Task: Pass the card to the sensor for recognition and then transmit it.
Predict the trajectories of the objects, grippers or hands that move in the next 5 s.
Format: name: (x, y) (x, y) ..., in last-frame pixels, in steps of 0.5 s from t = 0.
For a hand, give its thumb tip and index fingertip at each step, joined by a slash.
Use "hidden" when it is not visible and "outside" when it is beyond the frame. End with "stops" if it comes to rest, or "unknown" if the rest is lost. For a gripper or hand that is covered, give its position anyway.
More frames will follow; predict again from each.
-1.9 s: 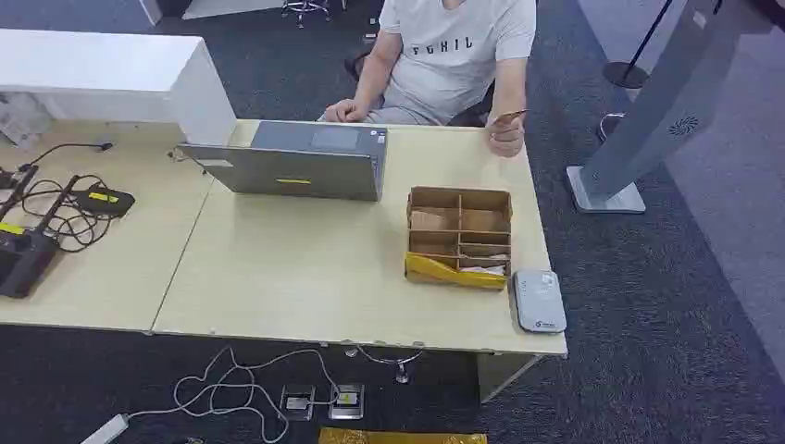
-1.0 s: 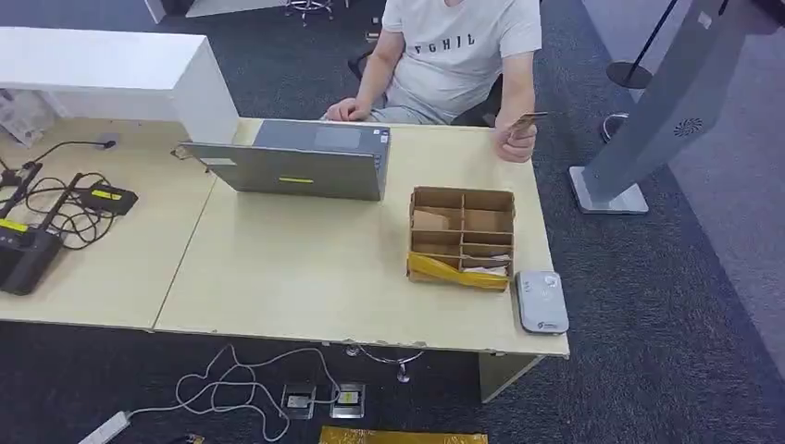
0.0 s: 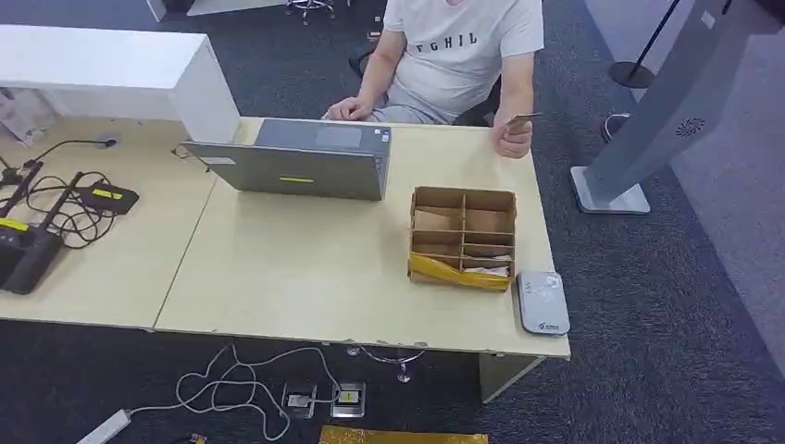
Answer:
gold patterned card: (524, 119) (519, 119) (516, 120) (548, 138) (563, 171) (570, 186) (579, 187) (585, 204) (579, 232) (573, 260) (555, 280)
human hand on the right: (507, 125)/(518, 125) (504, 124)/(514, 125) (503, 125)/(513, 125) (534, 138)/(545, 142) (551, 166)/(564, 170) (559, 179)/(570, 183) (562, 166)/(563, 173) (539, 142)/(533, 154) (491, 127)/(489, 140) (444, 111)/(444, 127) (434, 108)/(435, 124)
robot hand: outside (682, 180)/(716, 93) (656, 180)/(666, 88) (597, 172)/(611, 115) (571, 184)/(575, 137) (578, 190)/(573, 158) (589, 190)/(582, 175) (591, 208)/(583, 191) (586, 236)/(579, 219) (580, 264)/(576, 247) (563, 285)/(559, 268)

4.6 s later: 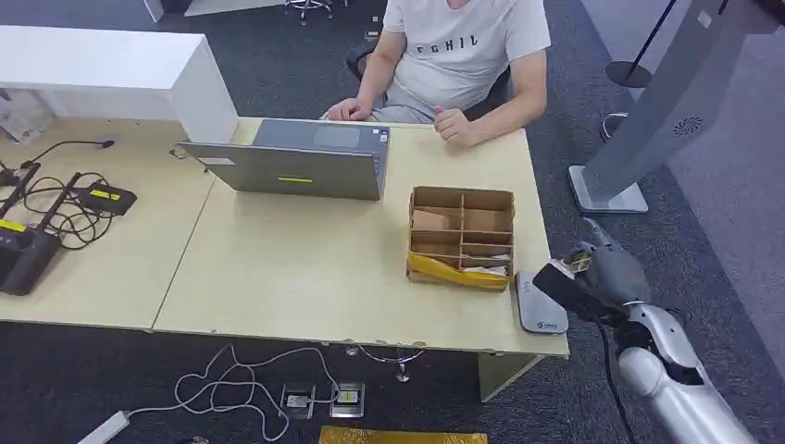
gold patterned card: (572, 266) (551, 283) (531, 300) (537, 302) (536, 293) (530, 293) (560, 275) (561, 285) (562, 295) (565, 298) (583, 275)
robot hand: (579, 270)/(575, 253) (559, 289)/(554, 272) (540, 308)/(534, 292) (544, 307)/(538, 293) (545, 300)/(540, 282) (539, 296)/(534, 276) (571, 279)/(568, 261) (572, 290)/(568, 273) (573, 301)/(568, 285) (576, 302)/(573, 286) (594, 278)/(594, 260)

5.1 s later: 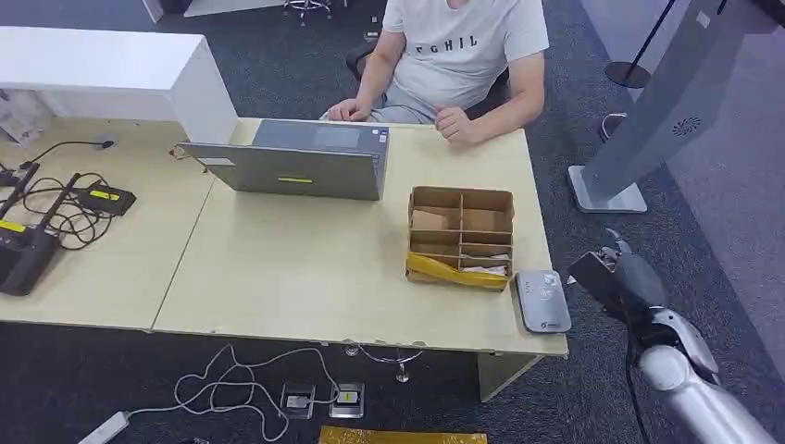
gold patterned card: (587, 270) (611, 216) (616, 168) (541, 145) (521, 136) (451, 118) (436, 146) stops
human hand on the right: (437, 107)/(437, 125) (467, 96)/(464, 113) (496, 93)/(493, 110) (519, 125)/(527, 144) (505, 125)/(512, 136) (457, 114)/(448, 125) (442, 141)/(439, 151) (435, 143)/(434, 153) stops
robot hand: (599, 272)/(599, 254) (621, 220)/(616, 202) (624, 173)/(615, 156) (548, 150)/(542, 131) (521, 150)/(526, 125) (527, 174)/(525, 103) (539, 181)/(536, 119) (547, 208)/(546, 149) (545, 246)/(544, 182) (532, 263)/(531, 200) (513, 270)/(516, 214)

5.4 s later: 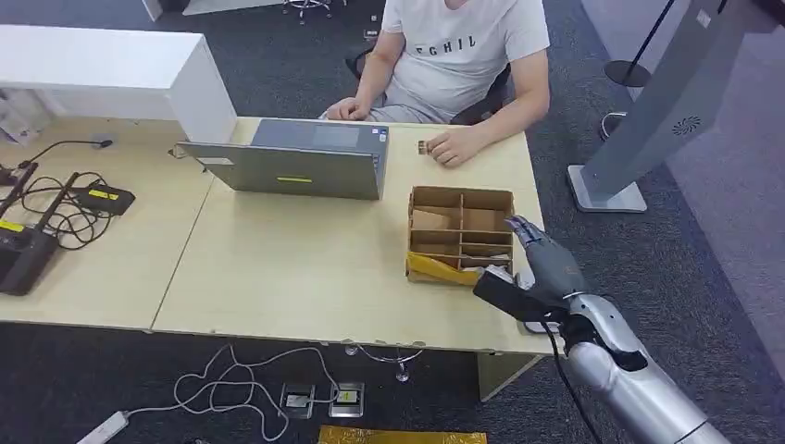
robot hand: (502, 276)/(505, 221) (495, 272)/(497, 218) (488, 264)/(489, 213) (484, 266)/(482, 214) (481, 270)/(476, 217) (482, 270)/(478, 218) (482, 270)/(479, 219) (483, 270)/(481, 220) (484, 269)/(482, 226) (485, 269)/(484, 232) (488, 266)/(487, 236)

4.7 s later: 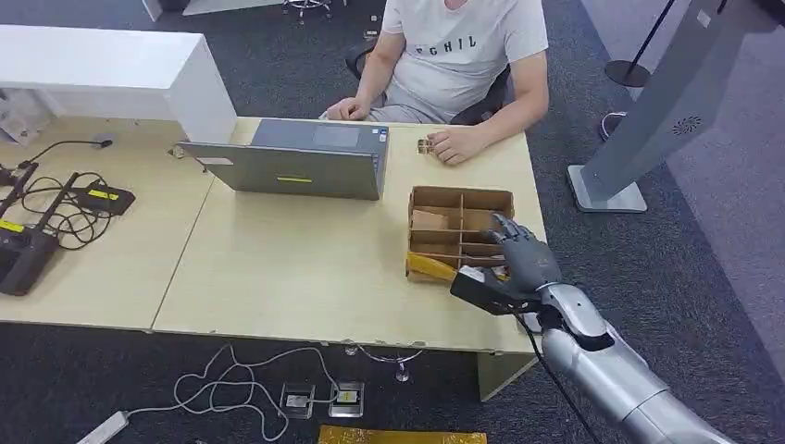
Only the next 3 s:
white card: (486, 259) (486, 255) (486, 252) (486, 250) (530, 196) (556, 173) (560, 164)
human hand on the right: (428, 136)/(433, 150) (429, 136)/(433, 150) (429, 135)/(434, 151) (429, 136)/(434, 151) (429, 136)/(435, 151) (484, 122)/(507, 157) (519, 143)/(540, 166)
robot hand: (486, 269)/(485, 234) (489, 264)/(488, 237) (492, 259)/(492, 240) (493, 258)/(492, 242) (534, 203)/(530, 187) (567, 174)/(557, 161) (576, 167)/(565, 150)

